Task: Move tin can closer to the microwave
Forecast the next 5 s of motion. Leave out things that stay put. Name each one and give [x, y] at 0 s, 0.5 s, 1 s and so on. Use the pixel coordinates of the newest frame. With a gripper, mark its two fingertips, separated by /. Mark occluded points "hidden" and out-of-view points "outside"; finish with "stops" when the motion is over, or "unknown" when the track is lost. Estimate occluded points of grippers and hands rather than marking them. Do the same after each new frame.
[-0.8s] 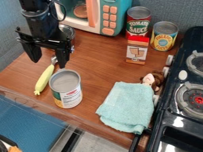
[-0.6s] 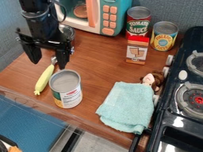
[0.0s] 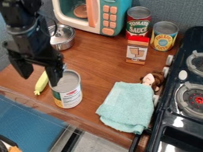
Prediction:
tin can with white, green and yellow label: [66, 89] [66, 89] [66, 89] [66, 89] [66, 88] [66, 86] [69, 79] [72, 70] [76, 64] [82, 60] [89, 56]
black robot gripper: [26, 78]/[54, 86] [23, 97]/[50, 107] [32, 105]/[57, 116] [36, 108]/[60, 118] [38, 100]/[62, 110] [40, 99]/[63, 108] [45, 92]/[68, 100] [52, 83]/[74, 90] [58, 76]/[80, 83] [65, 72]/[86, 79] [73, 69]/[93, 76]

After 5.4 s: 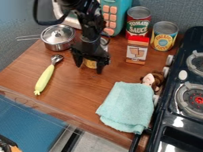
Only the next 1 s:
tin can with white, green and yellow label: [95, 53] [104, 48] [109, 45]
black robot gripper: [79, 67]/[99, 74] [88, 61]/[108, 68] [92, 61]/[112, 67]

